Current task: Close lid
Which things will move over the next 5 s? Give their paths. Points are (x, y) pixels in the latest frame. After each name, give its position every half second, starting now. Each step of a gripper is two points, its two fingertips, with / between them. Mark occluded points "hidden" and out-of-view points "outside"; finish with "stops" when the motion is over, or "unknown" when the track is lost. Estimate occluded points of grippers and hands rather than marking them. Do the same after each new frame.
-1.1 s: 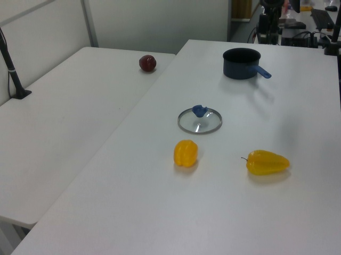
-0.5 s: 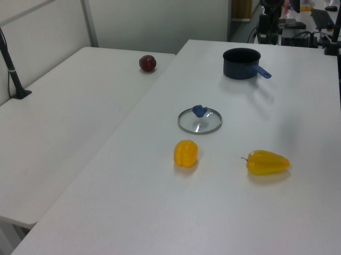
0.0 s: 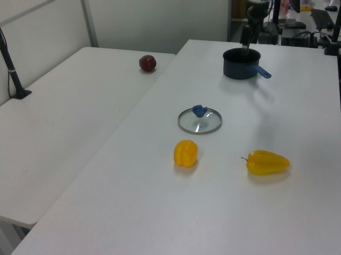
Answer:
glass lid with blue knob: (200, 120) (200, 120) (200, 120) (200, 120) (199, 120) (199, 119) (204, 102) (219, 68) (236, 48) (244, 48) (243, 52)
black robot gripper: (245, 55)/(250, 47) (220, 79)/(227, 71) (203, 100)/(211, 91) (197, 110)/(207, 100) (195, 114)/(204, 107) (195, 114)/(203, 108) (200, 97)/(208, 92) (214, 61)/(224, 58) (232, 41)/(241, 39) (240, 42)/(250, 40) (239, 45)/(249, 43)

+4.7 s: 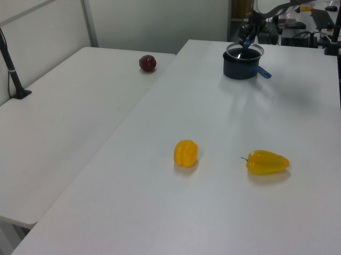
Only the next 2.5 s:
black robot gripper: (241, 44)/(251, 42) (238, 46)/(248, 44) (238, 46)/(248, 44) (237, 47)/(249, 44) (235, 44)/(250, 41) (234, 34)/(248, 29)

